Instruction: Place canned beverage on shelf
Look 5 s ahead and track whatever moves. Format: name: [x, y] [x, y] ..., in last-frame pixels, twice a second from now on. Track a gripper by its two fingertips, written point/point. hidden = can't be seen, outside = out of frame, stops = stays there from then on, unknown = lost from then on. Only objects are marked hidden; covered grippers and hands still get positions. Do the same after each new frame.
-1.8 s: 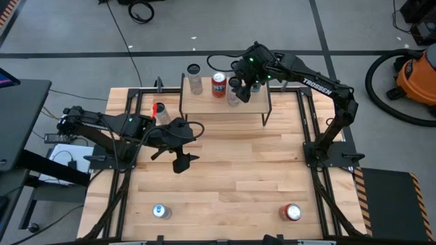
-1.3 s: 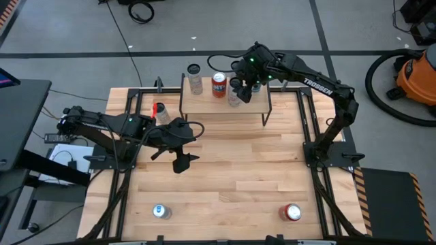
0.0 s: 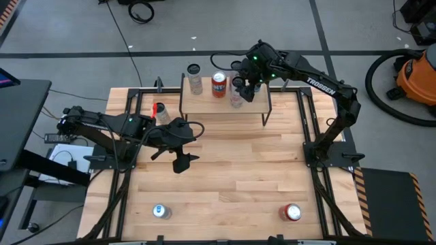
robot's left gripper: [196, 140]/[199, 157] [196, 140]/[199, 157] [196, 140]/[199, 157] [196, 140]/[199, 157] [196, 138]/[199, 156] [196, 138]/[199, 156] [196, 136]/[200, 153] [200, 135]/[204, 153] [203, 143]/[202, 162] [205, 135]/[207, 153] [202, 137]/[205, 154]
robot's right gripper: [235, 91]/[240, 80] [235, 92]/[239, 80] [233, 89]/[238, 76] [238, 85]/[243, 72] [244, 115]/[244, 101] [243, 136]/[239, 117] [245, 147]/[239, 125] stops

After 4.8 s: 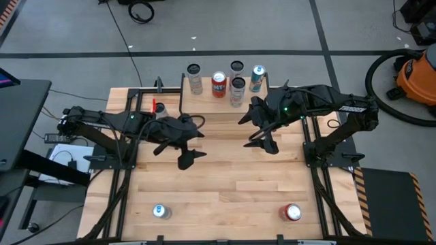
robot's left gripper: [204, 136]/[206, 154] [199, 141]/[201, 158] [196, 145]/[200, 161] [191, 149]/[195, 165] [176, 172]/[179, 188] [167, 188]/[171, 206] [162, 191]/[167, 209] [162, 195]/[167, 212] [160, 195]/[165, 212] [160, 198]/[165, 215] [159, 199]/[164, 217]

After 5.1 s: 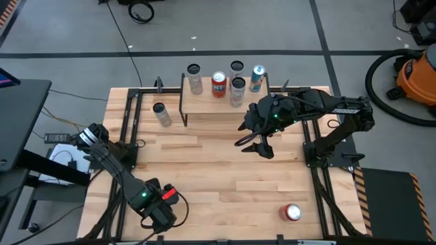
silver can with blue tab: hidden hidden hidden [191, 187] [200, 170] [203, 164] [204, 162] stops
robot's left gripper: [159, 199]/[164, 217] [158, 202]/[162, 216] [164, 201]/[165, 213] [181, 182]/[180, 193] [198, 161]/[196, 172] [202, 153]/[200, 163] [202, 152]/[200, 164] [200, 151]/[197, 165] [199, 148]/[197, 161] [187, 153]/[187, 167] [179, 156]/[180, 171]
robot's right gripper: [242, 152]/[239, 132] [242, 152]/[239, 132] [242, 152]/[239, 131] [240, 149]/[238, 129] [241, 149]/[238, 129] [241, 149]/[238, 128] [241, 149]/[238, 128] [241, 149]/[238, 128] [242, 149]/[239, 129] [239, 159]/[236, 138] [226, 166]/[225, 146]

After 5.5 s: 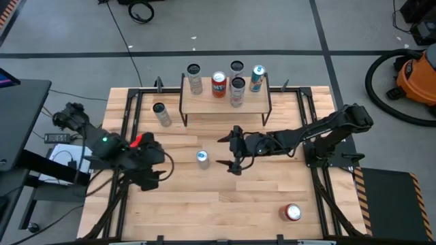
silver can with blue tab: [203, 160] [203, 160] [203, 160] [203, 160] [203, 160] [203, 160] [203, 159] [202, 154] [203, 146] [210, 143] [219, 139]
robot's left gripper: [164, 154]/[166, 171] [162, 146]/[165, 163] [158, 142]/[161, 158] stops
robot's right gripper: [216, 161]/[217, 142] [215, 156]/[218, 138] [206, 163]/[206, 144] [203, 166]/[204, 149] [202, 164]/[202, 149] [200, 165]/[201, 151] [199, 164]/[199, 151] [196, 156]/[198, 146] [195, 145]/[201, 136] [202, 140]/[211, 134] [212, 131]/[222, 126]

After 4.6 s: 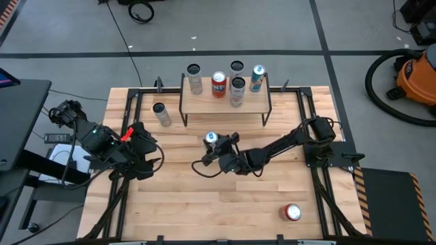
silver can with blue tab: [212, 143] [220, 138] [223, 135] [221, 133] [233, 128] [247, 120] [255, 108] [259, 102] stops
robot's right gripper: [204, 139]/[213, 133] [213, 130]/[223, 126] [215, 126]/[227, 122] [213, 121]/[225, 117] [217, 128]/[229, 123] [240, 109]/[252, 106] [247, 95]/[260, 93] [253, 91]/[266, 91] stops

